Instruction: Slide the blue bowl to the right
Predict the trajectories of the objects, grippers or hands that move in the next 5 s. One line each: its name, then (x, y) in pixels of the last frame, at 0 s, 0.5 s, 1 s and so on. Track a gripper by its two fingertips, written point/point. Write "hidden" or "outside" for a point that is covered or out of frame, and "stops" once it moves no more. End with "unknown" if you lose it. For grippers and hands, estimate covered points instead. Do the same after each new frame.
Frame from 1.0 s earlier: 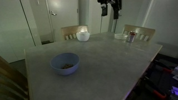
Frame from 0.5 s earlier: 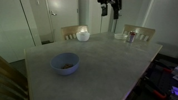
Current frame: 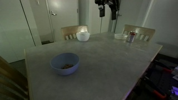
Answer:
blue bowl: (65, 64) (65, 64) (65, 64) (65, 64) (65, 64) (63, 64) (62, 63) (61, 61) (70, 57) (82, 53) (91, 51)
black robot gripper: (102, 17)/(114, 19) (89, 28)/(103, 29) (76, 40)/(92, 38) (73, 52)/(89, 49) (72, 59)/(86, 56) (73, 61)/(81, 59) (75, 60)/(77, 59) (74, 58)/(76, 57) (82, 54)/(84, 54) (92, 51)/(94, 51) (99, 50)/(101, 50)

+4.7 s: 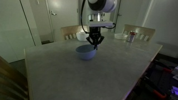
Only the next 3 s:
blue bowl: (86, 52) (93, 51) (101, 49) (107, 48) (106, 47) (104, 46) (103, 46)
black robot gripper: (95, 49)/(97, 50) (101, 50)/(103, 50) (108, 50)/(110, 50) (114, 50)/(116, 51) (113, 48)/(116, 50) (111, 47)/(115, 49) (110, 46)/(115, 49)

